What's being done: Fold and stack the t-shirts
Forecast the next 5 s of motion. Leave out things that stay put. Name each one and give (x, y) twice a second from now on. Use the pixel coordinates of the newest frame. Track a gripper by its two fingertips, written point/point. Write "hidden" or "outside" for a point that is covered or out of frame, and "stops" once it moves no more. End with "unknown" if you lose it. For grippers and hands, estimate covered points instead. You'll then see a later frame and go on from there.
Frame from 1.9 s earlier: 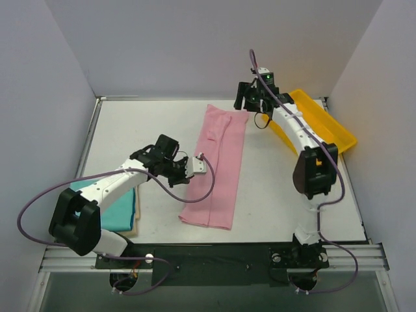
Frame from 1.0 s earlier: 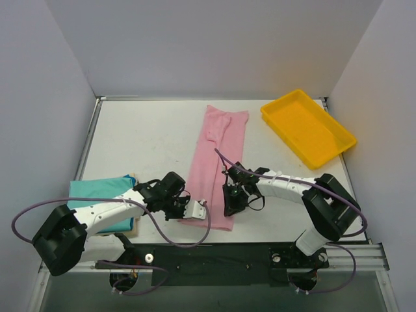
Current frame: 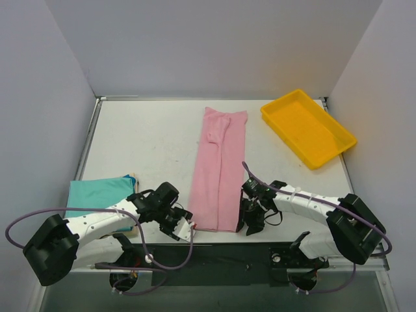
pink t-shirt: (220, 170) (219, 171) (217, 173) (219, 164) (220, 156) (221, 152) (221, 151) (221, 151) (221, 150) (222, 147) (223, 147)
robot's left gripper: (187, 221)/(181, 233) (190, 221)/(189, 223) (189, 226)/(189, 226) (194, 201)/(194, 201) (197, 167)/(197, 167) (198, 156)/(198, 156) (197, 157)/(197, 157) (202, 140)/(202, 141) (215, 162)/(215, 162) (204, 149)/(204, 149) (208, 154)/(208, 155)
robot's right gripper: (237, 231)/(246, 234) (237, 229)/(239, 230) (242, 230)/(244, 231) (241, 201)/(243, 202) (240, 166)/(241, 167) (241, 158)/(243, 159) (241, 158)/(242, 159) (244, 146)/(247, 147) (236, 159)/(238, 160) (238, 157)/(239, 157) (239, 155)/(241, 156)

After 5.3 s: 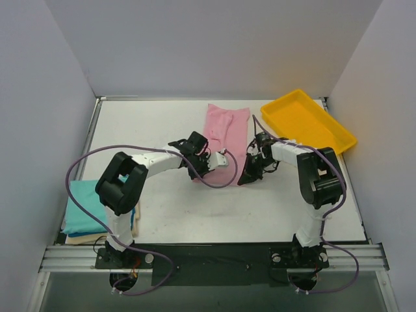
pink t-shirt: (224, 146) (224, 146) (224, 146) (224, 150) (223, 173) (218, 201) (217, 198) (220, 182) (221, 177) stops
robot's left gripper: (202, 176)/(202, 176) (200, 173)/(198, 181) (199, 178)/(198, 187) (200, 183)/(200, 183) (193, 199)/(193, 199) (185, 216)/(185, 216) (193, 178)/(193, 178) (199, 163)/(199, 163) (200, 144)/(203, 148) (204, 157)/(204, 158) (199, 154)/(203, 158)
robot's right gripper: (238, 183)/(240, 184) (246, 174)/(254, 178) (243, 182)/(250, 186) (244, 185)/(246, 186) (244, 208)/(246, 208) (245, 231)/(247, 232) (246, 185)/(248, 186) (243, 170)/(245, 171) (244, 149)/(252, 153) (236, 164)/(238, 164) (238, 161)/(243, 162)

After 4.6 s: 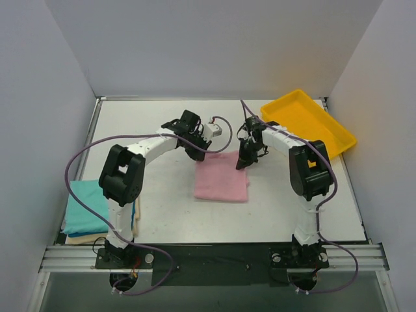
pink t-shirt: (222, 176) (222, 175) (222, 175) (222, 175) (222, 174) (220, 167) (216, 158) (217, 152) (219, 147) stops
robot's left gripper: (203, 158)/(204, 159) (196, 150)/(202, 156) (194, 153)/(201, 158) (197, 164)/(197, 164) (199, 156)/(199, 156) (198, 147)/(198, 147) (201, 135)/(201, 135) (200, 128)/(200, 128) (196, 128)/(199, 129) (196, 127)/(197, 127) (201, 158)/(201, 158)
robot's right gripper: (237, 167)/(239, 168) (240, 157)/(246, 159) (239, 160)/(247, 161) (241, 162)/(243, 163) (243, 158)/(245, 159) (241, 151)/(243, 152) (239, 143)/(240, 144) (238, 134)/(239, 135) (239, 126)/(244, 131) (235, 128)/(237, 129) (231, 163)/(233, 163)

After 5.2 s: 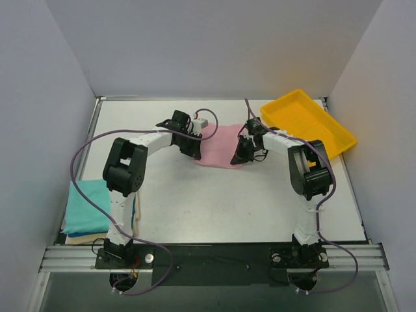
pink t-shirt: (220, 146) (223, 146) (223, 146) (218, 156) (181, 183) (141, 197) (115, 195) (105, 199) (98, 200) stops
robot's left gripper: (200, 158)/(200, 158) (192, 136)/(205, 138) (200, 142)/(211, 140) (205, 149)/(205, 149) (171, 175)/(171, 175) (136, 182)/(136, 182) (102, 180)/(102, 180) (83, 189)/(83, 189) (58, 181)/(76, 193) (101, 171)/(115, 181) (146, 157)/(160, 171)
robot's right gripper: (232, 162)/(233, 163) (241, 140)/(250, 144) (239, 146)/(246, 150) (242, 154)/(253, 160) (254, 165)/(267, 171) (254, 166)/(267, 171) (253, 167)/(266, 171) (251, 168)/(264, 172) (251, 168)/(264, 172) (252, 167)/(266, 171) (270, 167)/(290, 169)

